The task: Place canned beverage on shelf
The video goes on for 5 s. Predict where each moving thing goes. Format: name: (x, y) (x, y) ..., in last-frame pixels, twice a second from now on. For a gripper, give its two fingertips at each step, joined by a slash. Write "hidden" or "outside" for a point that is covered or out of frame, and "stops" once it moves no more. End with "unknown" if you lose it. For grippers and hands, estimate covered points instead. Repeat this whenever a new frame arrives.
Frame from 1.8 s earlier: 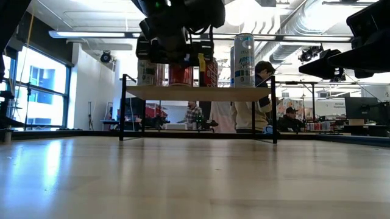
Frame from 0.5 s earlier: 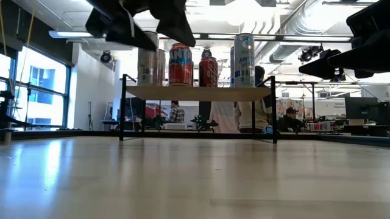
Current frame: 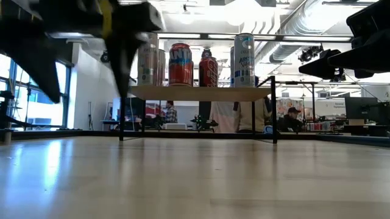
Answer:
red Coca-Cola can: hidden hidden hidden hidden hidden hidden hidden hidden (90, 103) (136, 107) (177, 111)
robot's left gripper: (70, 106)/(127, 101) outside outside outside outside outside outside outside (19, 62)/(61, 63) (123, 72)/(148, 69) (167, 77)/(178, 74)

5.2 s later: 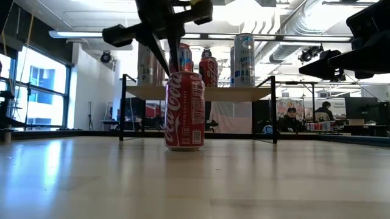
red Coca-Cola can: (185, 111) (185, 111) (185, 111) (185, 111) (185, 111) (187, 112) (192, 112) (195, 113) (193, 113) (186, 114) (192, 114)
robot's left gripper: (172, 75)/(176, 74) (162, 56)/(163, 55) (161, 89)/(166, 88) (165, 81)/(184, 76) (173, 83)/(198, 81) (180, 96)/(204, 97) (179, 100)/(205, 97) (175, 98)/(215, 92) (178, 97)/(217, 93) (173, 125)/(208, 118) (182, 131)/(213, 120)

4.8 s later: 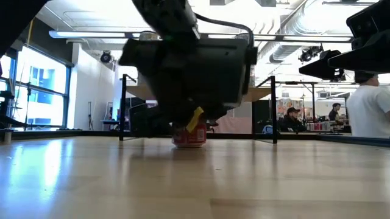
red Coca-Cola can: (188, 114) (197, 114) (195, 114) (191, 115) (191, 115) (191, 115) (191, 115) (191, 115) (191, 115) (193, 113) (206, 95)
robot's left gripper: (176, 130)/(209, 120) (188, 135)/(217, 122) (180, 132)/(211, 122) (176, 126)/(209, 120) (181, 99)/(222, 95) (172, 89)/(211, 82) (170, 94)/(207, 90) (171, 97)/(207, 92) (176, 100)/(209, 98) (182, 101)/(204, 99) (195, 86)/(219, 85)

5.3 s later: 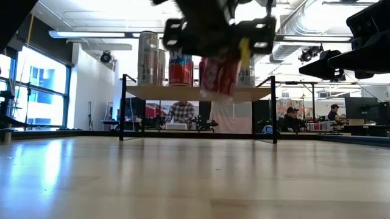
red Coca-Cola can: (221, 69) (228, 52) (223, 53) (219, 57) (215, 61) (213, 64) stops
robot's left gripper: (211, 55)/(235, 56) (220, 41)/(243, 41) (209, 40)/(231, 38) (204, 46)/(224, 44) (200, 50)/(219, 48) (202, 56)/(220, 55) (200, 57)/(217, 56) (199, 59)/(217, 59) (199, 59)/(219, 58) (196, 57)/(221, 56) (205, 46)/(234, 45)

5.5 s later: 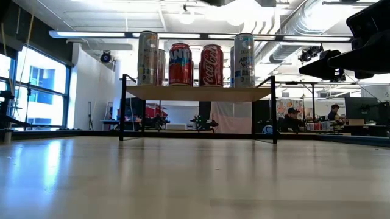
robot's left gripper: (221, 7)/outside outside outside outside outside (243, 20)/outside (146, 46)/(135, 26) (118, 89)/(111, 71) (117, 78)/(109, 62) (116, 61)/(113, 40) (112, 52)/(113, 30)
robot's right gripper: (327, 63)/(299, 71) (327, 63)/(299, 71) (327, 63)/(299, 71) (327, 63)/(299, 71) (327, 63)/(299, 71) (328, 65)/(300, 73) (328, 66)/(300, 74) (328, 67)/(300, 74) (328, 67)/(300, 74) (329, 70)/(300, 76) (317, 76)/(297, 81)

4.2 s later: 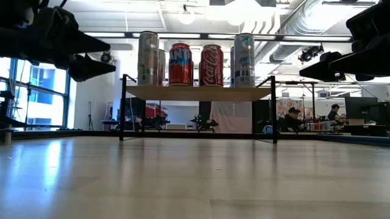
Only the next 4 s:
robot's left gripper: (117, 70)/(111, 51) (115, 56)/(114, 35) (110, 50)/(111, 28) (102, 40)/(103, 16) (103, 42)/(104, 19) stops
robot's right gripper: (328, 67)/(300, 74) (328, 70)/(300, 76) (307, 65)/(295, 73) (294, 67)/(294, 73) stops

